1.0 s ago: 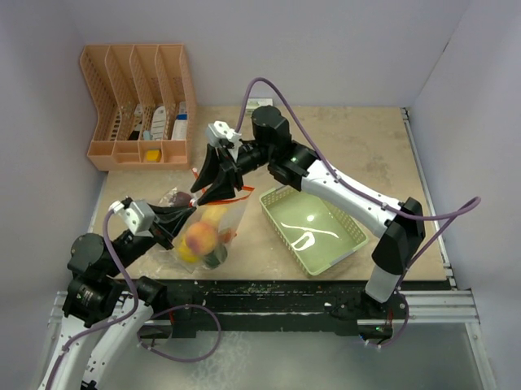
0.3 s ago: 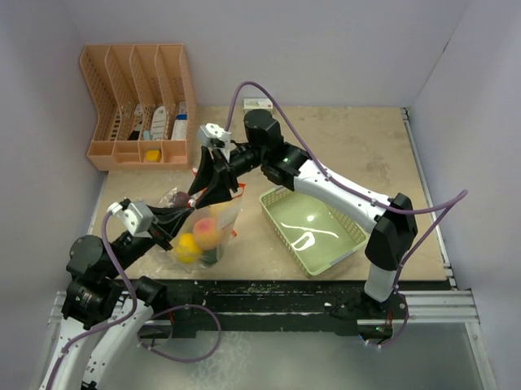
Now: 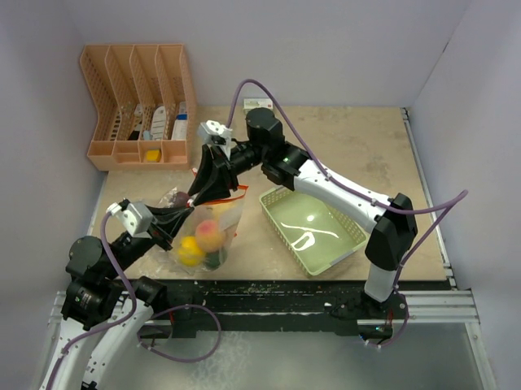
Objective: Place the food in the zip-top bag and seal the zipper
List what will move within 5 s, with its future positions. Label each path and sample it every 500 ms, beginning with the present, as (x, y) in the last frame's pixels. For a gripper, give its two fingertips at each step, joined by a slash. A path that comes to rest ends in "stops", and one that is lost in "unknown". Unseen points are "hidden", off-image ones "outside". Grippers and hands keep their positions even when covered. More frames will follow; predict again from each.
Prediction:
clear zip-top bag with peach and lemon: (208, 229) (208, 229) (208, 230) (212, 236) (215, 232) (225, 226) (217, 227) (209, 229) (203, 229) (200, 218) (209, 209)
robot's left gripper: (193, 205)/(193, 205) (192, 205)/(192, 205) (191, 205)/(191, 205) (180, 197)/(180, 197) (202, 195)/(208, 203) (214, 198)/(218, 205) (224, 202)/(224, 202) (213, 203)/(213, 203) (204, 194)/(204, 194) (183, 182)/(183, 182) (153, 166)/(153, 166)
robot's right gripper: (193, 203)/(188, 195) (191, 206)/(185, 197) (190, 202)/(189, 202) (208, 199)/(208, 199) (210, 198)/(209, 197) (211, 196)/(211, 196) (213, 197)/(212, 196) (212, 196)/(212, 196) (217, 194)/(217, 194) (222, 193)/(222, 193) (239, 187)/(239, 186)

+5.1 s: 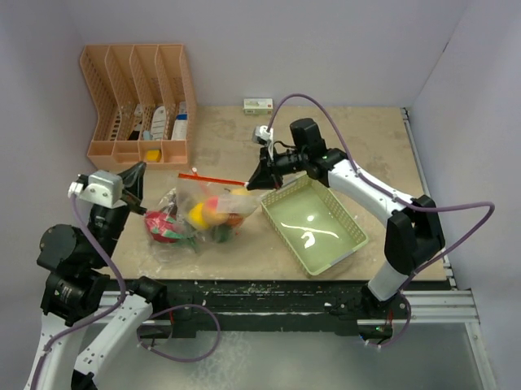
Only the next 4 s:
clear zip-top bag with peach and lemon: (214, 207) (219, 210) (223, 214) (227, 213) (232, 211) (224, 206) (218, 201) (223, 193) (233, 184)
robot's left gripper: (144, 160)/(144, 160) (186, 153)/(204, 170) (228, 158)/(238, 189) (231, 176)/(237, 204) (239, 196)/(239, 196) (228, 189)/(228, 189) (218, 189)/(218, 189) (218, 166)/(220, 168) (219, 153)/(240, 170)
robot's right gripper: (247, 186)/(247, 186) (252, 189)/(252, 189) (253, 192)/(253, 192) (253, 191)/(253, 191) (254, 190)/(254, 189) (253, 184)/(253, 184) (261, 178)/(261, 178) (266, 168)/(274, 157) (274, 149)/(289, 143)

